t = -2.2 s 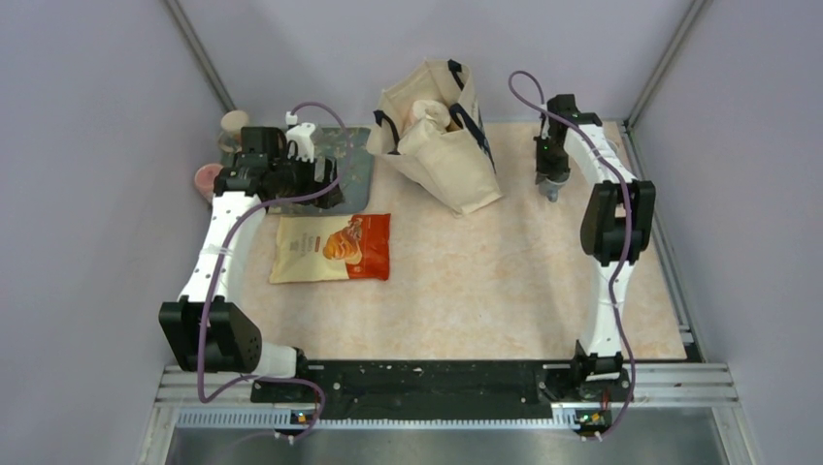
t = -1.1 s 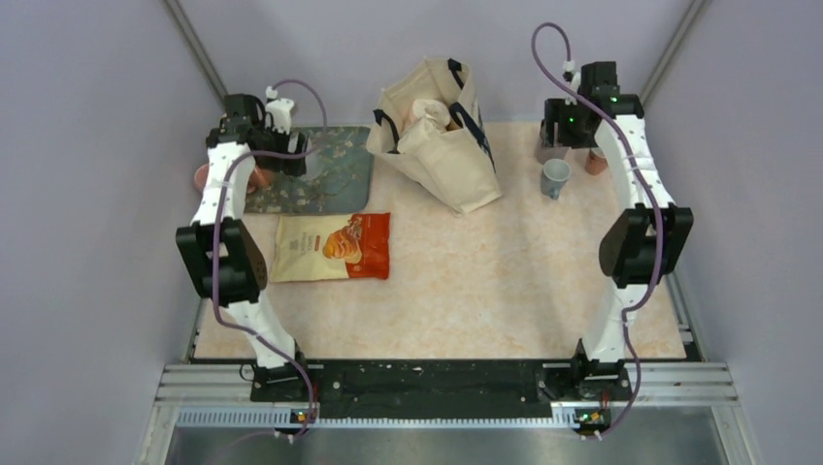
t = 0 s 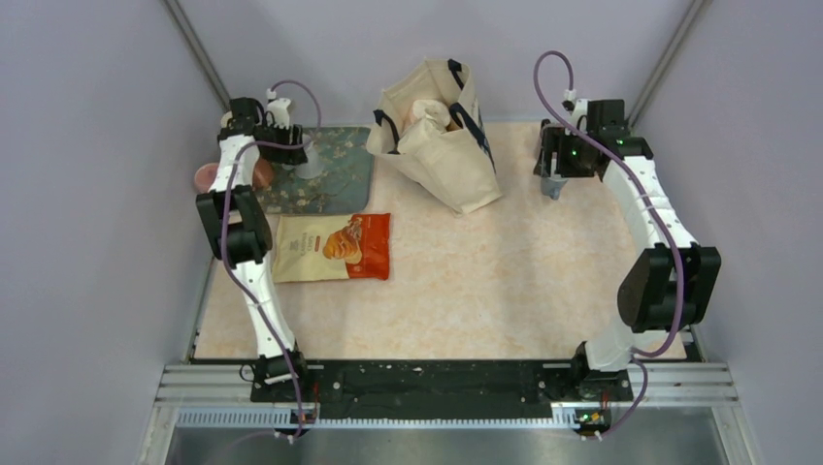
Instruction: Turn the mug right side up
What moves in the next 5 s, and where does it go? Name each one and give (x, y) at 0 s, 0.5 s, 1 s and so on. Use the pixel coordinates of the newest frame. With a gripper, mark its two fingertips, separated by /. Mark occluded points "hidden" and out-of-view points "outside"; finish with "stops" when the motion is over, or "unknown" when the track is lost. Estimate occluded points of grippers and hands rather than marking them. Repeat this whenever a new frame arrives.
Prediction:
light blue mug: (306, 159) (321, 158) (325, 154) (326, 153) (331, 155) (336, 157) (333, 156) (330, 154) (339, 148) (349, 144) (375, 154)
robot's left gripper: (290, 157)/(307, 160) (319, 160)/(336, 166) (290, 144)/(310, 155) (295, 150)/(312, 160) (318, 172)/(328, 179) (326, 169)/(327, 169) (322, 182)/(325, 182) (328, 179)/(331, 178) (337, 177)/(339, 176) (349, 174)/(351, 174) (335, 178)/(347, 180)
robot's right gripper: (536, 171)/(562, 171) (534, 177)/(560, 177) (534, 183)/(559, 183) (535, 183)/(561, 184) (535, 183)/(561, 184) (535, 185)/(561, 185) (524, 180)/(551, 178) (388, 204)/(408, 193) (344, 173)/(356, 170) (343, 154)/(343, 154) (368, 157)/(369, 157)

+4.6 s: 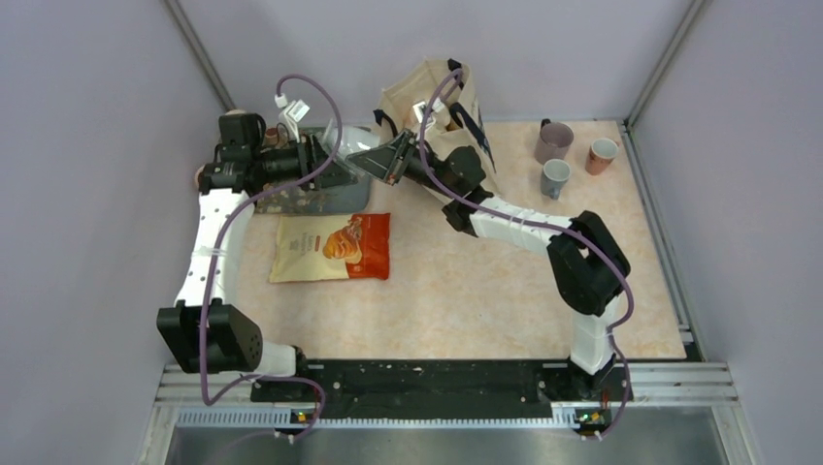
light blue mug: (354, 146) (384, 157) (553, 188) (605, 207) (608, 199) (607, 189) hidden hidden hidden hidden hidden
salmon mug: hidden hidden hidden hidden hidden hidden (255, 173) (255, 173) (260, 173) (278, 173) (303, 172)
robot's left gripper: (350, 177)/(356, 177) (327, 180)/(341, 183) (302, 188)/(324, 192) (293, 197)/(318, 204) (290, 201)/(315, 207) (282, 201)/(308, 207) (241, 174)/(270, 175) (252, 181)/(267, 178) (259, 176)/(261, 176) (282, 200)/(286, 199) (303, 192)/(306, 190)
robot's right gripper: (348, 156)/(348, 156) (378, 164)/(379, 163) (541, 182)/(543, 182) (600, 218)/(602, 218) (590, 194)/(594, 195) (582, 172)/(602, 175) (534, 173)/(575, 172) (530, 182)/(570, 182) (525, 179)/(564, 178) (461, 187)/(493, 179) (369, 214)/(390, 208)

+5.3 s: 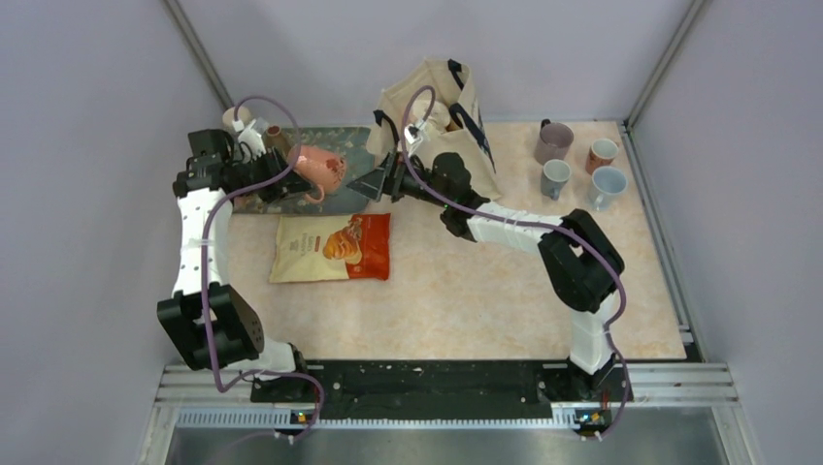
salmon mug: (319, 171) (338, 172) (366, 178) (460, 186) (553, 218) (543, 222) stops
robot's left gripper: (313, 188)/(315, 187) (334, 192)/(336, 190) (322, 192)/(338, 187) (292, 191)/(321, 190) (277, 199)/(310, 199) (262, 214)/(298, 212) (238, 212)/(269, 213) (222, 176)/(237, 204) (237, 162)/(245, 191) (235, 138)/(245, 165) (236, 158)/(243, 177)
robot's right gripper: (345, 185)/(360, 183) (330, 174)/(331, 174) (354, 179)/(355, 178) (475, 176)/(479, 175) (534, 223)/(538, 222) (519, 224)/(534, 223) (520, 198)/(548, 195) (522, 202)/(549, 199) (522, 205)/(550, 203) stops

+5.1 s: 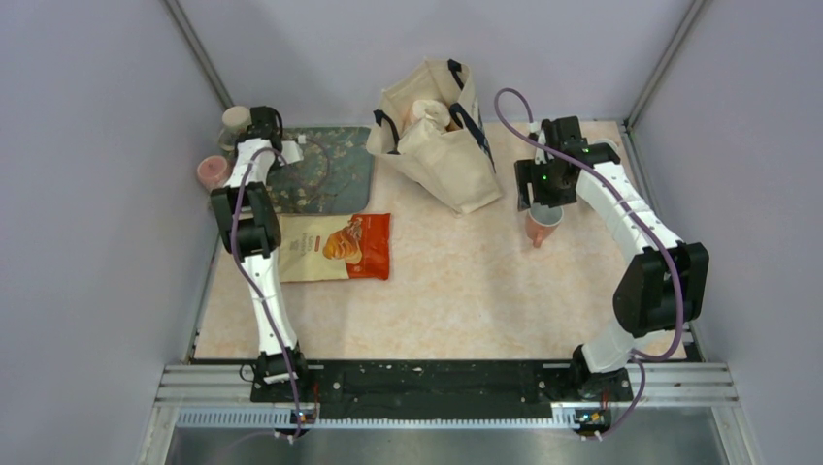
pink patterned mug: (219, 177) (221, 178) (243, 186) (292, 198) (324, 207) (335, 216) (347, 225) (407, 236) (515, 241) (638, 231) (627, 238)
robot's left gripper: (237, 159)/(243, 177) (238, 164)/(238, 164) (251, 165)/(251, 165) (286, 175)/(286, 175) (319, 186)/(319, 186) (330, 196)/(330, 196) (331, 194)/(331, 194) (299, 173)/(319, 177) (286, 190)/(309, 194) (279, 193)/(304, 197) (270, 201)/(297, 204)
robot's right gripper: (520, 209)/(547, 205) (518, 209)/(546, 206) (519, 211)/(547, 207) (494, 205)/(522, 198) (386, 220)/(405, 208) (348, 217)/(364, 205) (333, 224)/(334, 223) (384, 235)/(386, 234) (507, 233)/(509, 233) (630, 215)/(632, 215) (607, 233)/(609, 234)

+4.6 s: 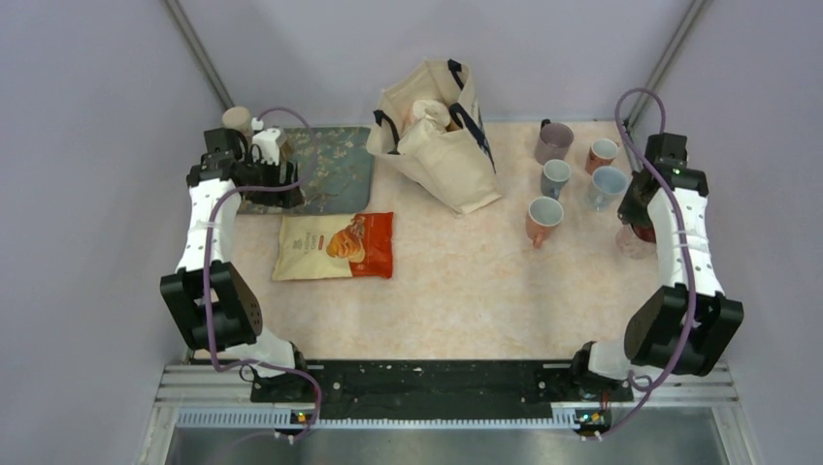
pink patterned mug: (638, 236) (625, 239) (619, 240) stops
small brown mug: (276, 143) (276, 143) (276, 143) (276, 143) hidden hidden (292, 148) (303, 166) (313, 187) (315, 190) (318, 184)
robot's left gripper: (278, 196)/(303, 200) (267, 201)/(294, 204) (252, 166)/(279, 168) (259, 122)/(281, 125) (276, 160)/(294, 161) (276, 151)/(284, 152) (288, 149)/(288, 149) (296, 177)/(296, 177) (309, 199)/(309, 199) (312, 198)/(312, 198) (318, 197)/(318, 197)
robot's right gripper: (628, 222)/(630, 223) (608, 232)/(609, 233) (596, 218)/(618, 228) (586, 198)/(613, 208) (590, 196)/(619, 206) (592, 195)/(621, 204) (594, 193)/(623, 202) (579, 183)/(611, 192) (439, 196)/(470, 191) (343, 201)/(364, 207) (325, 176)/(335, 188)

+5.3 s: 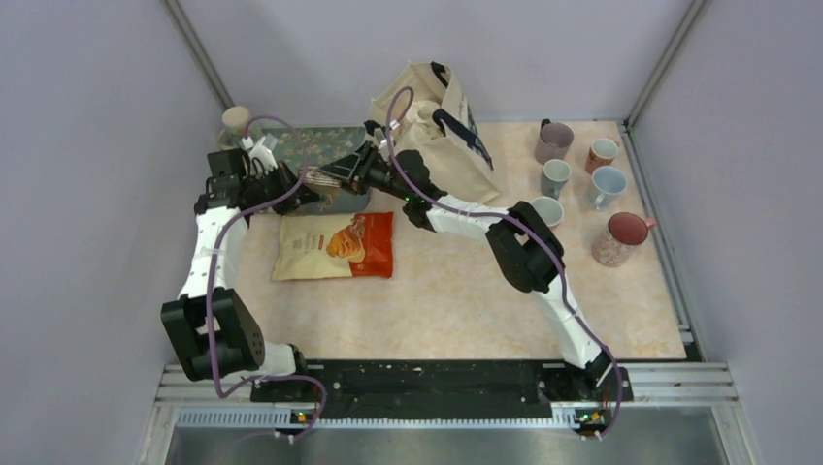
small brown mug: (323, 182) (333, 181) (383, 142) (499, 223) (537, 283) stops
cream patterned mug: (238, 132) (238, 132) (238, 132) (238, 132) (238, 132) (239, 134) (243, 136) (250, 143) (255, 143) (280, 151) (302, 159)
canvas tote bag: (432, 137) (414, 148) stops
robot's left gripper: (324, 198)/(324, 198) (318, 200)/(327, 196) (292, 188)/(317, 186) (280, 193)/(309, 192) (274, 195)/(305, 195) (254, 201)/(287, 201) (218, 149)/(254, 153) (219, 114)/(252, 123) (237, 118)/(257, 124) (273, 127)/(288, 133) (293, 137)/(318, 145)
robot's right gripper: (317, 170)/(320, 176) (320, 176)/(320, 177) (373, 144)/(375, 143) (507, 228)/(510, 228) (528, 289)/(530, 289) (517, 280)/(541, 280) (506, 251)/(537, 250) (504, 247)/(536, 245) stops

